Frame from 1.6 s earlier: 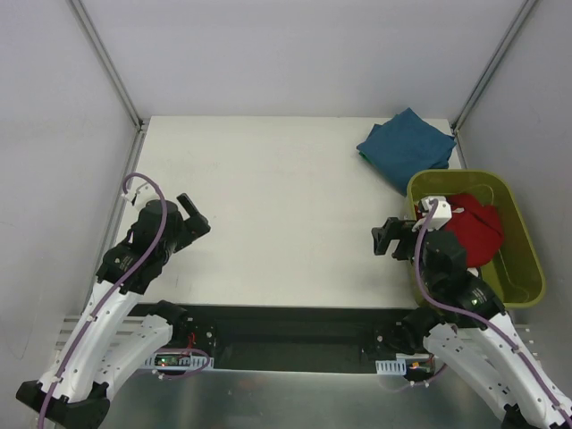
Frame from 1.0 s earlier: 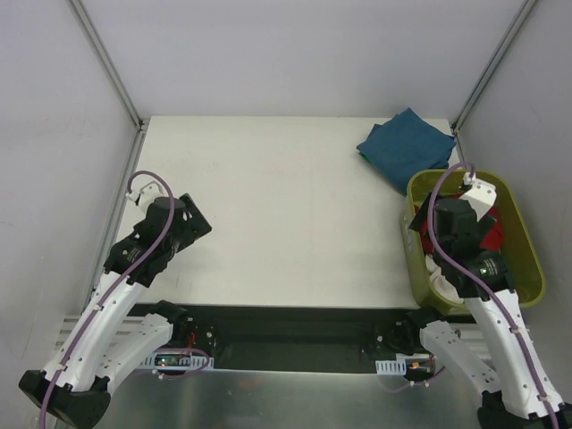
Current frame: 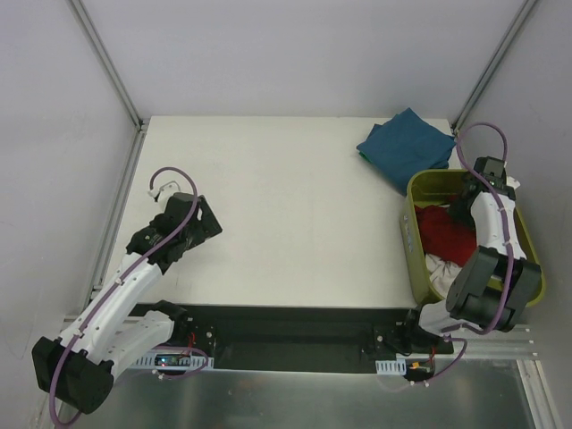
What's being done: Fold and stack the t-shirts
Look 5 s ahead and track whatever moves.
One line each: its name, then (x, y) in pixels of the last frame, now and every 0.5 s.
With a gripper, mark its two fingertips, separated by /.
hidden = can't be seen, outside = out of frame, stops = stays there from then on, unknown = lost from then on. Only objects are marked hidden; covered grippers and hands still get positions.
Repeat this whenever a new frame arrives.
red t-shirt: (459, 230) (460, 209) (446, 182) (385, 139) (294, 170) (275, 200) (284, 220) stops
robot's left gripper: (184, 239)/(214, 224) (183, 242)/(213, 227) (183, 241)/(212, 226) (183, 243)/(212, 227) (182, 243)/(211, 227) (176, 244)/(204, 225) (175, 253)/(202, 233) (196, 175)/(220, 162) (206, 187)/(225, 178) (214, 196)/(215, 196) (209, 191)/(220, 185)
robot's right gripper: (459, 221)/(477, 234) (479, 217)/(479, 217) (513, 137)/(513, 137) (385, 58)/(385, 58) (276, 79)/(276, 79) (347, 196)/(371, 198) (340, 221)/(371, 217) (320, 205)/(350, 200) (322, 206)/(347, 203) (339, 213)/(339, 213) (340, 195)/(340, 195)

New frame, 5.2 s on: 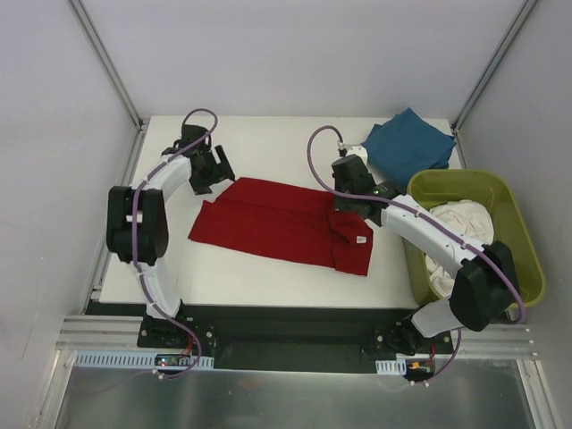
red t-shirt: (284, 224) (284, 224) (288, 230) (283, 238) (273, 233) (286, 244) (294, 251) (291, 237) (287, 218) stops
robot's left gripper: (212, 190)/(234, 179) (238, 183)/(239, 183) (157, 153)/(157, 153) (110, 197)/(110, 197) (167, 157)/(171, 154) (165, 201)/(193, 186) (193, 265)/(219, 246) (204, 240)/(227, 223) (190, 213)/(214, 195) (167, 264)/(183, 247) (176, 260)/(184, 251)
robot's right gripper: (341, 199)/(341, 199) (345, 200)/(345, 200) (401, 178)/(401, 178) (448, 200)/(448, 200) (393, 156)/(393, 156) (340, 170)/(369, 163) (330, 245)/(358, 243) (309, 228)/(336, 227) (304, 192)/(330, 192) (330, 239)/(359, 238) (349, 252)/(379, 254)

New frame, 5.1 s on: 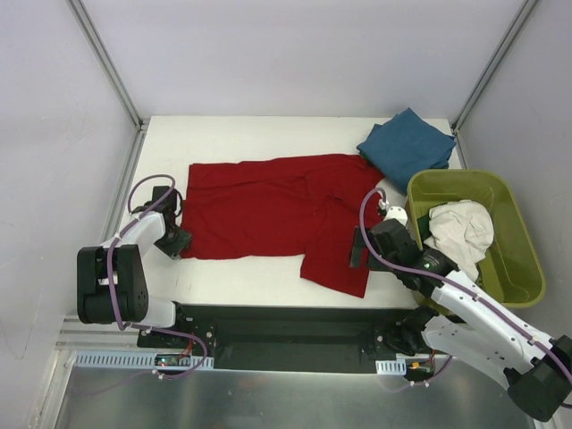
red t-shirt: (287, 214) (287, 214) (287, 214) (287, 214) (287, 212) (286, 192) (282, 214) (276, 240) (270, 241) (272, 225) (271, 229)
robot's left gripper: (179, 256)/(184, 250) (184, 251)/(184, 251) (181, 247)/(182, 246) (181, 248)/(182, 248) (182, 245)/(182, 244) (146, 154)/(146, 154) (48, 136)/(49, 136) (46, 140)/(47, 139) (154, 132)/(155, 131) (187, 158)/(187, 158) (185, 163)/(185, 163)
robot's right gripper: (351, 254)/(381, 256) (350, 268)/(381, 268) (345, 287)/(368, 283) (344, 287)/(359, 285) (355, 268)/(355, 268) (402, 166)/(402, 166) (520, 134)/(520, 134) (509, 135)/(509, 135) (380, 120)/(380, 120) (344, 151)/(344, 151) (344, 161)/(344, 161)

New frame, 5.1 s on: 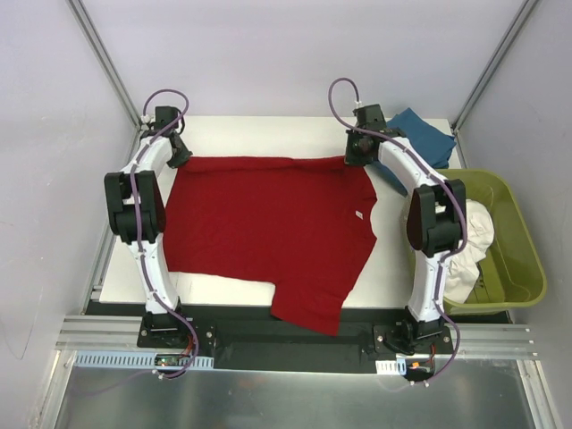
robot's left gripper: (181, 163)/(182, 163) (173, 177)/(174, 177) (170, 186)/(170, 186) (153, 199)/(180, 185) (150, 199)/(177, 184) (147, 200)/(174, 184) (148, 200)/(174, 184) (160, 198)/(186, 182) (179, 203)/(202, 187) stops
robot's right gripper: (347, 164)/(347, 164) (351, 181)/(351, 181) (351, 203)/(352, 203) (340, 217)/(369, 216) (298, 229)/(321, 222) (307, 222)/(307, 222) (302, 234)/(308, 232) (312, 227)/(341, 221) (318, 217)/(346, 215) (337, 232)/(356, 232) (344, 230)/(354, 230)

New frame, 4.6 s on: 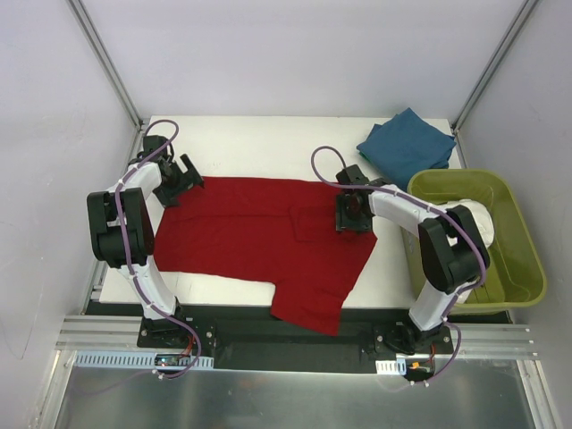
red t-shirt: (269, 240) (269, 240) (269, 240) (269, 240) (269, 240) (269, 238) (270, 231) (272, 225) stops
robot's left gripper: (180, 203)/(203, 186) (179, 203)/(202, 186) (178, 202)/(201, 185) (176, 201)/(200, 185) (175, 202)/(198, 185) (176, 203)/(199, 186) (171, 203)/(194, 186) (151, 249)/(172, 224) (157, 279)/(168, 263) (163, 268)/(167, 261) (167, 260)/(167, 260)
robot's right gripper: (341, 232)/(357, 232) (345, 232)/(352, 232) (345, 231)/(345, 231) (347, 237)/(348, 237) (329, 236)/(359, 235) (323, 215)/(350, 218) (324, 191)/(349, 196) (321, 210)/(350, 207) (343, 248)/(372, 248) (352, 261)/(382, 261) (337, 287)/(363, 281)

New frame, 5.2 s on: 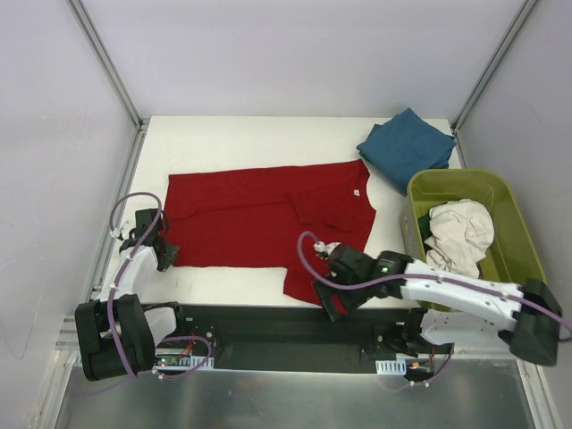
red t-shirt: (272, 225) (272, 225) (272, 224) (273, 221) (270, 211) (270, 204) stops
robot's left gripper: (169, 261)/(169, 260) (171, 257)/(172, 256) (173, 255)/(173, 255) (175, 253)/(176, 253) (173, 232)/(174, 232) (172, 215)/(173, 215) (162, 209)/(180, 186) (164, 215)/(186, 194) (176, 214)/(198, 195) (178, 212)/(199, 193) (200, 190)/(220, 173)
robot's right gripper: (327, 315)/(352, 300) (323, 312)/(341, 300) (333, 305)/(338, 302) (337, 281)/(337, 281) (340, 226)/(340, 226) (337, 188)/(337, 188) (322, 173)/(340, 169) (313, 201)/(338, 201) (292, 200)/(315, 202) (277, 164)/(299, 167) (306, 198)/(331, 201)

